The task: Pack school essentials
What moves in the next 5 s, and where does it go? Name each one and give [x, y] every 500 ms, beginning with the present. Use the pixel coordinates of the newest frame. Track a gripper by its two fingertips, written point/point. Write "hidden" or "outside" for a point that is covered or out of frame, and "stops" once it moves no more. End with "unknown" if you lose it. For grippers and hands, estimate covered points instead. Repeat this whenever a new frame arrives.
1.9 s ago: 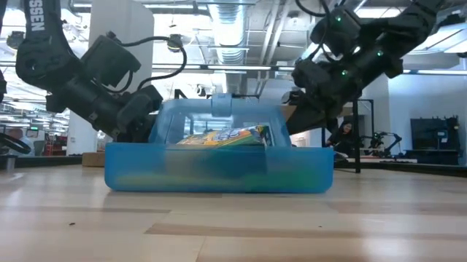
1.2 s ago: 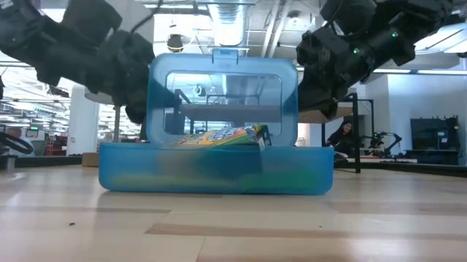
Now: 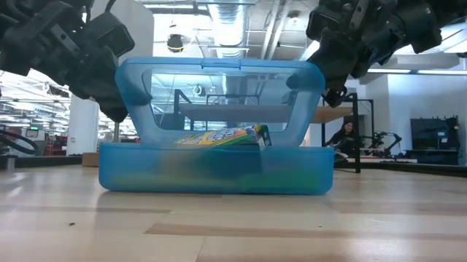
translucent blue pencil box: [217, 130] [216, 136] [213, 148] [212, 146] [210, 150] [208, 157] stops
yellow and green crayon box: [219, 143] [218, 143] [216, 143] [215, 143] [212, 147] [208, 154] [208, 157] stops
robot's left gripper: [150, 101]/[150, 101] [142, 105]/[141, 105] [136, 102]/[136, 102] [130, 77]/[130, 77] [131, 77]/[131, 76] [137, 111]/[137, 111] [137, 132]/[136, 132] [137, 133]/[137, 133] [135, 73]/[135, 73] outside outside
robot's right gripper: [288, 81]/[288, 84] [268, 103]/[267, 106] [250, 113]/[250, 115] [248, 94]/[248, 97] [247, 98]/[247, 101] [241, 120]/[241, 123] [249, 138]/[249, 140] [250, 142]/[250, 144] [238, 116]/[238, 119] outside outside

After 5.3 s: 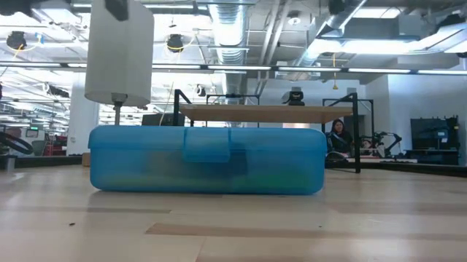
robot's left gripper: outside outside [113, 28]/[113, 28] [113, 47]/[113, 47] [112, 53]/[112, 53] [112, 54]/[112, 54] [107, 50]/[107, 50] [101, 47]/[101, 47] [104, 50]/[104, 50] [111, 56]/[111, 56] [111, 56]/[111, 56]
robot's right gripper: outside outside [339, 15]/[338, 17] [352, 47]/[350, 48] [361, 46]/[360, 46] [373, 58]/[373, 58] [380, 61]/[380, 61] [374, 66]/[372, 67] stops

